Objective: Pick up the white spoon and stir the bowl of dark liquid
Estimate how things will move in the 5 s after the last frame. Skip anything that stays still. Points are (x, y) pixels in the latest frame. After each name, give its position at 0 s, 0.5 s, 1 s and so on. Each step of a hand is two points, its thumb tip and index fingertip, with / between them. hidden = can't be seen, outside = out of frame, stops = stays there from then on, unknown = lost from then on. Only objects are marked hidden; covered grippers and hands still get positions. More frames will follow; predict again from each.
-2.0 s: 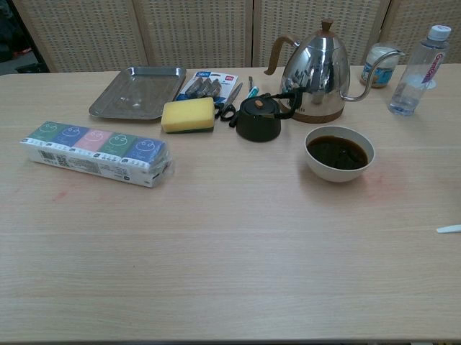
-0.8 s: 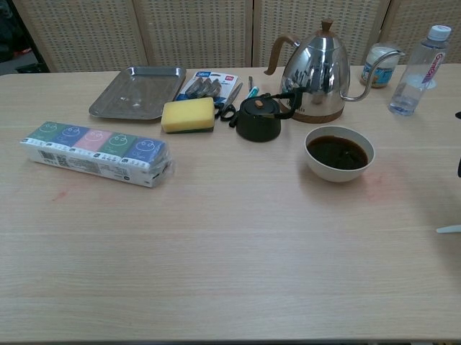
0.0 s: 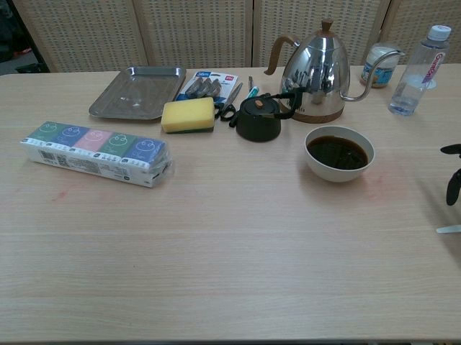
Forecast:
white plastic spoon: (458, 229) (458, 229) (458, 229) (458, 229) (459, 230) (460, 228) (460, 210) (455, 143) (364, 88) (326, 109) (309, 130)
right robot hand: (460, 224)/(450, 204) (460, 232)/(449, 215) (457, 234)/(446, 218) (455, 234)/(446, 221) (452, 237)/(444, 225) (451, 233)/(447, 225) (453, 214)/(449, 206) (434, 144)/(430, 135) (332, 73)/(329, 63) (297, 97)/(296, 88) (283, 109)/(282, 102)

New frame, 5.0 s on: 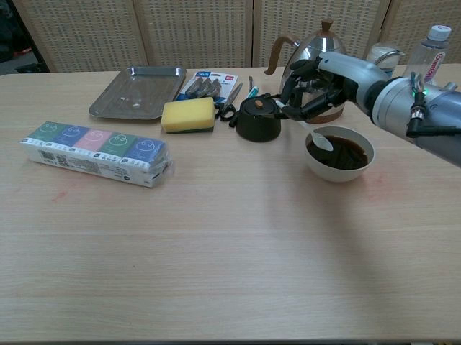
white plastic spoon: (309, 130) (314, 142) (318, 138) (336, 134) (328, 140) (336, 130) (344, 139) (319, 137) (345, 132) (342, 141) (329, 134)
right robot hand: (283, 109)/(282, 102) (292, 129)/(291, 122) (303, 123)/(302, 117) (322, 116)/(321, 111) (314, 124)/(313, 118) (325, 109)/(325, 104) (342, 123)/(341, 116) (313, 121)/(310, 115) (347, 109)/(347, 103) (342, 124)/(340, 118) (326, 117)/(325, 111)

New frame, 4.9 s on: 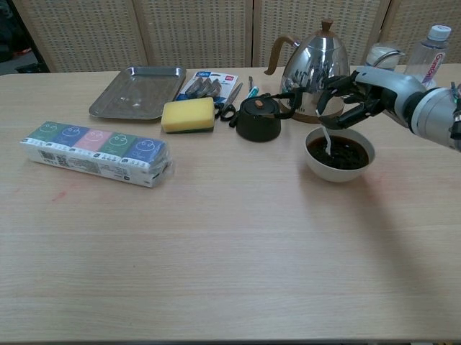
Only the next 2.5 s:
white plastic spoon: (326, 134) (345, 133) (332, 139) (343, 135) (355, 157) (344, 163)
right robot hand: (321, 119)/(319, 113) (349, 110)/(349, 104) (331, 123)/(329, 116) (345, 113)/(344, 107) (350, 125)/(344, 91) (407, 119)/(391, 65)

